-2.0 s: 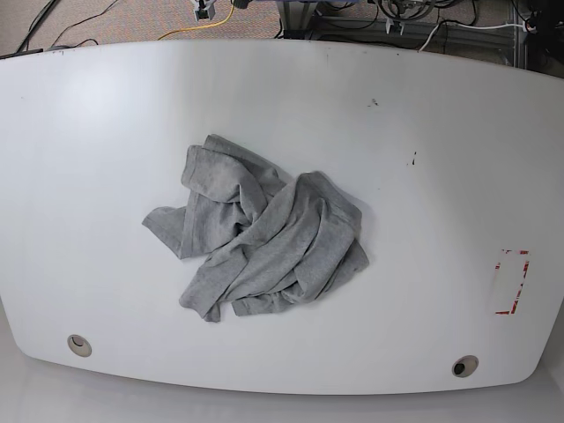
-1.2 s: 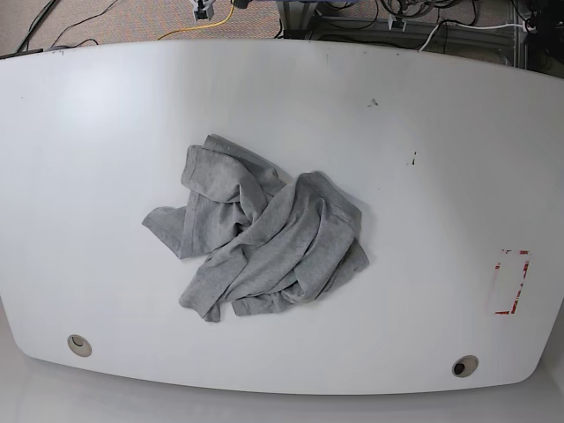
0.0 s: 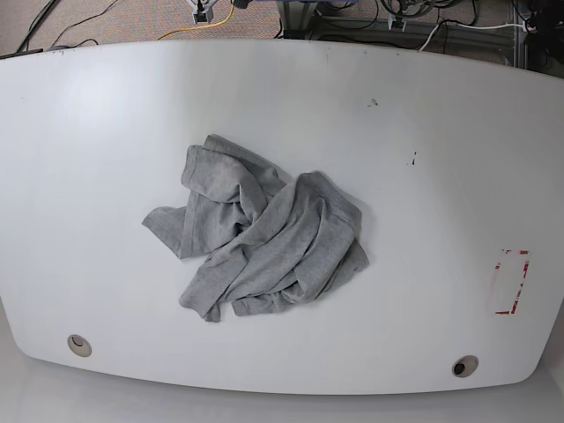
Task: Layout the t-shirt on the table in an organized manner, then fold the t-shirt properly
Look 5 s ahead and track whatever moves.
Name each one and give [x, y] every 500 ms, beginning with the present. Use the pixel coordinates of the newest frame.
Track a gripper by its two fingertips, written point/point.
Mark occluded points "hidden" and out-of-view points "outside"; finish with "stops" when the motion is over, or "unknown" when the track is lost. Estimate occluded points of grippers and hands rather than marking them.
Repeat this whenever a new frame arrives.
robot's left gripper: [400, 1]/outside [400, 1]/outside [401, 2]/outside [401, 2]/outside [402, 2]/[391, 0] [409, 10]/[401, 9] [384, 11]/[382, 10] outside outside [391, 5]/[388, 4] [373, 32]/[371, 31]
robot's right gripper: outside outside outside outside outside outside outside outside outside outside [168, 15]/[160, 17]

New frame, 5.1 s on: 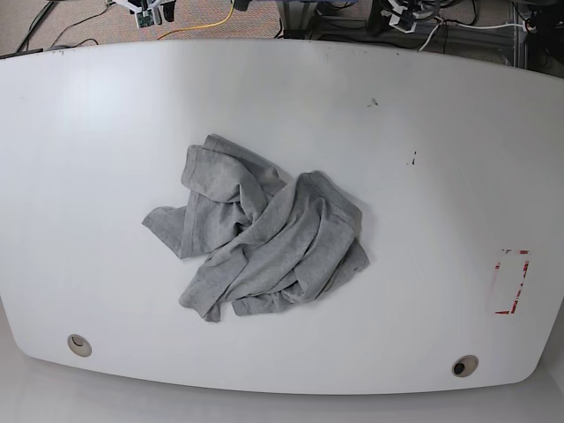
robot's left gripper: [374, 37]/[372, 36] [397, 54]/[394, 53] [451, 91]/[446, 90] [453, 86]/[448, 86] [465, 90]/[460, 89] [464, 84]/[459, 83] [463, 78]/[458, 78] [462, 60]/[456, 59] [463, 37]/[458, 36] [464, 32]/[459, 31] [468, 44]/[462, 44]
robot's right gripper: [168, 20]/[160, 21] [173, 29]/[164, 31] [183, 43]/[174, 46] [183, 41]/[180, 42] [182, 38]/[179, 39] [185, 13]/[182, 14] outside outside outside outside [144, 18]/[141, 18]

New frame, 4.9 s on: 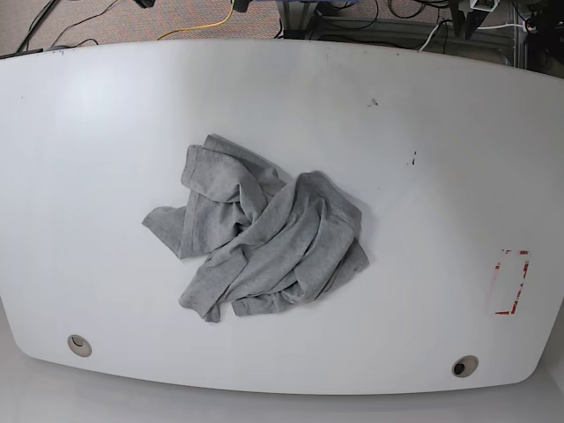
robot's left gripper: [469, 39]/[463, 39] [471, 79]/[466, 78] [475, 116]/[469, 116] [469, 144]/[445, 142] [472, 152]/[443, 150] [472, 150]/[443, 148] [473, 149]/[443, 148] [472, 146]/[443, 144] [472, 146]/[443, 145] [470, 142]/[441, 141] [425, 169]/[398, 165]
robot's right gripper: [150, 5]/[147, 5] [141, 64]/[138, 65] [143, 120]/[140, 120] [165, 166]/[154, 170] [233, 161]/[201, 179] [232, 150]/[202, 170] [251, 155]/[220, 172] [246, 168]/[216, 181] [234, 178]/[225, 182] [223, 183]/[221, 184] [220, 180]/[219, 180]

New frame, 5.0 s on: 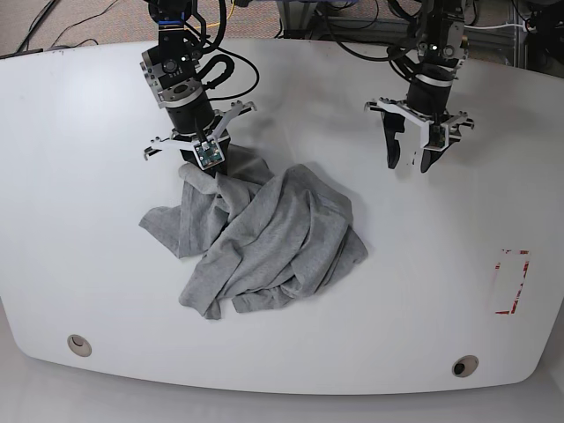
gray t-shirt: [257, 231] [257, 228] [257, 228] [256, 228] [256, 227] [256, 227] [256, 227] [255, 226] [279, 230] [309, 268] [342, 314]
robot's left gripper: [425, 169]/[398, 165] [388, 186]/[361, 180] [409, 199]/[382, 195] [426, 245]/[396, 247] [392, 245]/[365, 248] [375, 256]/[350, 262] [357, 260]/[332, 264] [342, 254]/[340, 254] [381, 248]/[379, 248] [445, 288]/[443, 288] [507, 367]/[505, 367]
robot's right gripper: [220, 180]/[219, 180] [230, 171]/[229, 171] [231, 189]/[230, 190] [232, 189]/[231, 189] [232, 187]/[231, 188] [232, 187]/[231, 188] [233, 187]/[231, 188] [233, 189]/[231, 189] [202, 212]/[200, 213] [189, 268]/[188, 268] [166, 359]/[164, 360]

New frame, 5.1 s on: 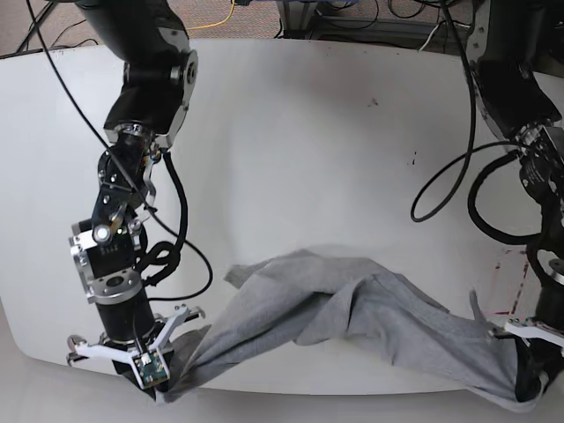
gray t-shirt: [348, 323] [343, 369] [346, 364] [361, 283] [328, 226] [339, 207] [345, 188] [348, 180] stops
robot's left gripper: [519, 387]/[517, 388] outside outside outside [530, 217]/[529, 217] [538, 154]/[537, 154] [547, 130]/[545, 130] [550, 120]/[548, 120] stops
robot's right gripper: [159, 380]/[157, 380] outside outside [122, 305]/[121, 305] [159, 197]/[158, 197] [167, 148]/[165, 148] [167, 136]/[166, 136] [181, 115]/[160, 120] [184, 117]/[161, 122] [214, 75]/[163, 89] [219, 116]/[171, 133]

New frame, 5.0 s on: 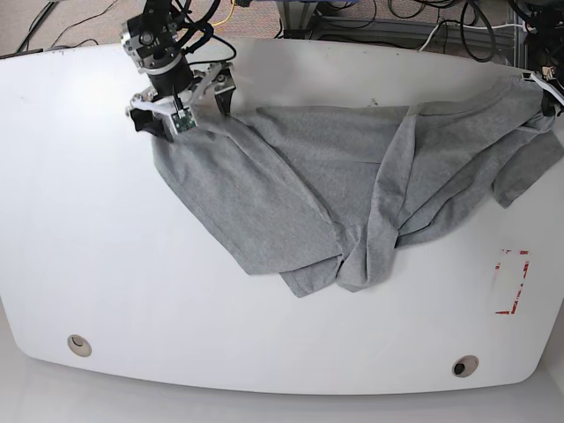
robot's left gripper: [551, 120]/[549, 120] [550, 120]/[548, 119] [547, 117]/[546, 117] [547, 116]/[545, 116] [544, 114]/[542, 113] [543, 113]/[542, 113] [543, 114]/[542, 113] [542, 114]/[540, 114] [533, 114]/[532, 114] stops
robot's right gripper: [219, 116]/[171, 133] [266, 181]/[218, 208] [346, 171]/[310, 212] [375, 174]/[338, 210] [386, 194]/[347, 218] [380, 193]/[344, 213] [398, 179]/[363, 203] [355, 220]/[317, 244] [354, 210]/[316, 233] [351, 203]/[315, 222] [344, 210]/[336, 214]

